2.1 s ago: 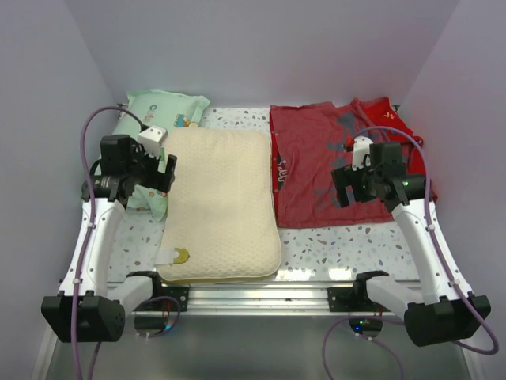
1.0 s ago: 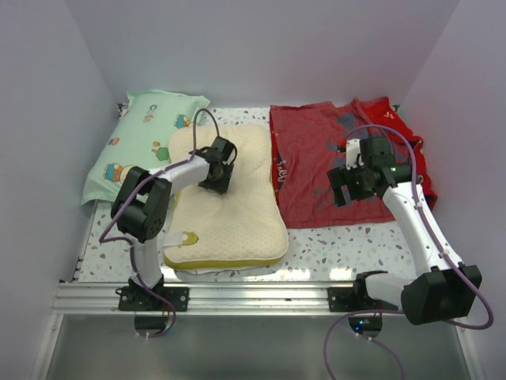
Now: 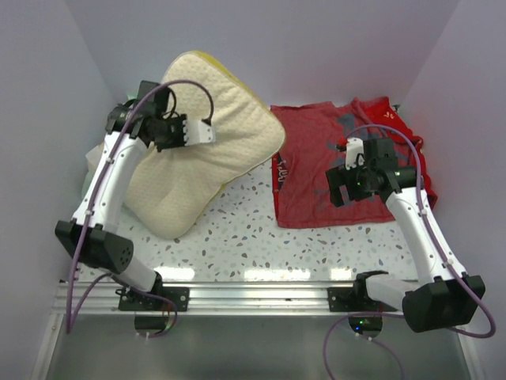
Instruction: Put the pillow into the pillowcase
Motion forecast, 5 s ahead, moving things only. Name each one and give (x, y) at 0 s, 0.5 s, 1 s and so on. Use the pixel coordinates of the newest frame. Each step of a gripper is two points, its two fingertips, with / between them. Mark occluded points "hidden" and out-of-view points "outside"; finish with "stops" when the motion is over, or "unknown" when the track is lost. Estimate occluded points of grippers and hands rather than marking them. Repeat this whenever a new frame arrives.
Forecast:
cream quilted pillow: (190, 146) (174, 205) (174, 206) (174, 206) (174, 206) (174, 206) (174, 206) (174, 206) (174, 206) (175, 208) (196, 222)
red patterned pillowcase: (348, 165) (348, 165) (348, 165) (348, 166) (345, 176) (342, 185) (342, 185) (342, 184) (342, 183) stops
robot's left gripper: (177, 139)/(177, 140) (185, 193)/(184, 194) (192, 168)/(193, 193) (187, 148)/(201, 172) (181, 147)/(196, 170) (188, 167)/(198, 190) (184, 171)/(197, 194) (199, 193)/(205, 219) (210, 188)/(214, 211) (212, 205)/(212, 205) (232, 229)/(232, 229)
robot's right gripper: (331, 200)/(357, 190) (316, 183)/(337, 178) (277, 153)/(293, 150) (276, 178)/(277, 178) (289, 231)/(294, 228) (285, 200)/(296, 191) (295, 204)/(295, 204) (292, 186)/(292, 186) (297, 186)/(297, 186) (295, 181)/(295, 181) (294, 171)/(294, 171)

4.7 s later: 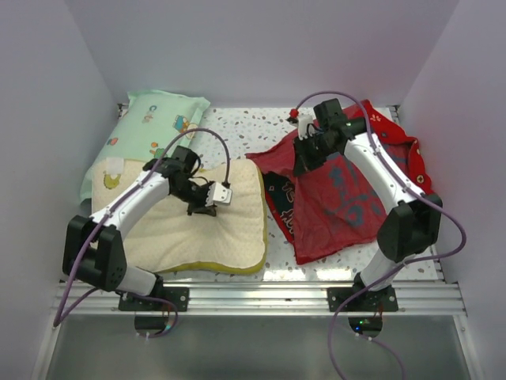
cream quilted pillow: (180, 215) (210, 228) (213, 206) (213, 201) (240, 209) (245, 212) stops
red patterned pillowcase: (343, 180) (344, 180) (345, 182) (343, 181) (345, 179) (347, 190) stops
robot's left gripper: (217, 214)/(217, 215) (245, 227)/(245, 227) (251, 180)/(251, 181) (250, 180)/(250, 180) (277, 184)/(277, 185) (276, 185)/(281, 196) (219, 159)/(230, 181) (210, 152)/(222, 176) (212, 162)/(223, 185) (220, 167)/(229, 187) (223, 154)/(233, 172)
robot's right gripper: (294, 174)/(294, 174) (293, 173)/(293, 173) (299, 189)/(299, 189) (296, 189)/(296, 189) (284, 178)/(284, 178) (285, 188)/(285, 188) (290, 193)/(303, 184) (282, 138)/(300, 126) (260, 145)/(276, 134) (266, 154)/(270, 151) (266, 148)/(266, 147)

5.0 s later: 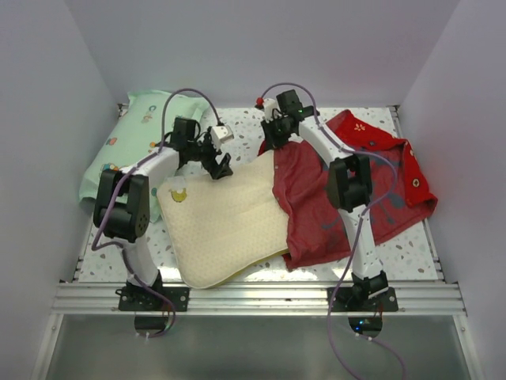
cream quilted pillow: (245, 212) (248, 219) (249, 215) (250, 211) (249, 212) (249, 205) (247, 191) (246, 184) (246, 184) (248, 181) (257, 165)
red patterned pillowcase: (347, 191) (345, 192) (342, 193) (340, 191) (333, 193) (327, 181) (311, 164) (302, 157) (302, 157) (302, 157) (309, 153)
robot's left gripper: (223, 154)/(233, 173) (243, 181)/(245, 185) (254, 167)/(254, 168) (244, 162)/(245, 163) (200, 138)/(217, 156) (198, 193)/(209, 218) (226, 203)/(237, 229) (247, 214)/(259, 239) (249, 215)/(262, 238) (258, 221)/(259, 222) (271, 187)/(272, 188)
robot's right gripper: (266, 148)/(267, 148) (258, 149)/(258, 149) (227, 157)/(228, 157) (215, 158)/(226, 155) (284, 153)/(303, 146) (291, 209)/(307, 202) (279, 175)/(295, 167) (300, 208)/(318, 208) (292, 214)/(309, 217) (296, 225)/(297, 225) (278, 206)/(278, 206)

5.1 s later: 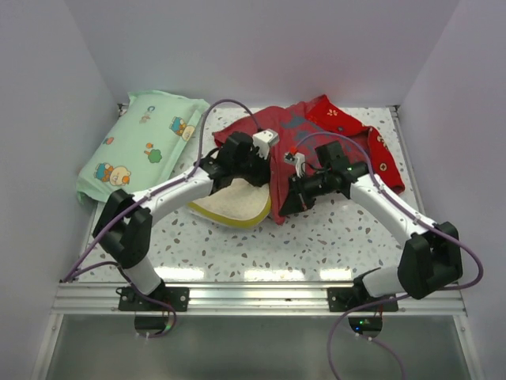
cream quilted pillow: (260, 160) (261, 172) (261, 174) (272, 180) (294, 194) (297, 193) (305, 186) (312, 178) (304, 180) (286, 185) (282, 186)
red patterned pillowcase: (311, 152) (311, 159) (311, 160) (318, 160) (333, 162) (334, 162) (335, 160) (338, 157) (341, 158) (334, 162) (331, 163)
robot's left gripper: (272, 177)/(272, 177) (246, 190)/(259, 208) (188, 151)/(206, 162) (223, 183)/(232, 193) (202, 152)/(218, 156) (215, 153)/(230, 154) (239, 163)/(243, 163) (234, 150)/(234, 150) (214, 167)/(221, 166) (197, 176)/(206, 174) (195, 181)/(206, 179)
robot's right gripper: (279, 214)/(279, 214) (282, 221)/(290, 214) (263, 162)/(279, 152) (254, 158)/(270, 148) (247, 209)/(261, 185) (239, 216)/(252, 196) (259, 200)/(259, 200) (272, 171)/(272, 170) (274, 168)/(274, 168) (239, 163)/(255, 150) (234, 155)/(252, 141)

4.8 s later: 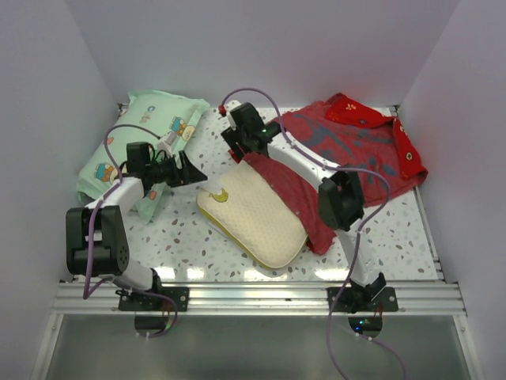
cream quilted pillow: (281, 187) (284, 183) (288, 180) (288, 179) (283, 175) (280, 170) (280, 169) (281, 160) (282, 150) (281, 148) (284, 143)
red patterned pillowcase: (331, 163) (332, 162) (332, 162) (318, 162) (307, 160) (303, 156) (302, 154) (306, 148) (314, 140) (318, 139) (325, 138)
robot's left gripper: (195, 179)/(207, 177) (196, 197)/(210, 193) (224, 200)/(228, 199) (241, 169)/(241, 169) (235, 179)/(235, 178) (203, 181)/(214, 179) (252, 201)/(259, 228) (266, 221)/(266, 222) (279, 186)/(279, 187) (278, 183)/(279, 183) (282, 169)/(282, 170)
robot's right gripper: (240, 150)/(256, 137) (234, 164)/(247, 151) (235, 158)/(235, 158) (211, 140)/(211, 140) (196, 175)/(204, 171) (285, 167)/(305, 166) (311, 210)/(330, 213) (306, 215)/(324, 220) (298, 206)/(315, 212) (297, 194)/(312, 197) (296, 188)/(297, 188)

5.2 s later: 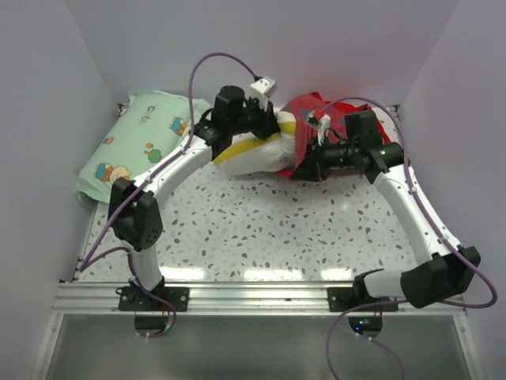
cream quilted pillow: (286, 137) (301, 151) (307, 155) (316, 158) (297, 169) (263, 188) (259, 195) (259, 195) (258, 198) (261, 183) (266, 206)
red patterned pillowcase: (334, 137) (340, 155) (343, 161) (353, 167) (341, 179) (305, 206) (300, 206) (300, 207) (299, 210) (291, 191) (298, 210)
robot's left gripper: (282, 126)/(283, 126) (296, 201)/(297, 202) (228, 138)/(242, 154) (265, 182)/(266, 183) (234, 174)/(234, 174) (201, 180)/(207, 186) (165, 162)/(180, 178) (190, 134)/(206, 144) (195, 129)/(211, 138) (202, 119)/(214, 132) (243, 169)/(243, 169)
robot's right gripper: (290, 178)/(291, 177) (304, 205)/(305, 204) (322, 204)/(323, 203) (316, 205)/(317, 204) (237, 200)/(237, 199) (237, 244)/(235, 226) (296, 161)/(313, 149) (279, 147)/(297, 141) (276, 155)/(277, 155) (276, 124)/(276, 124) (262, 153)/(263, 150)

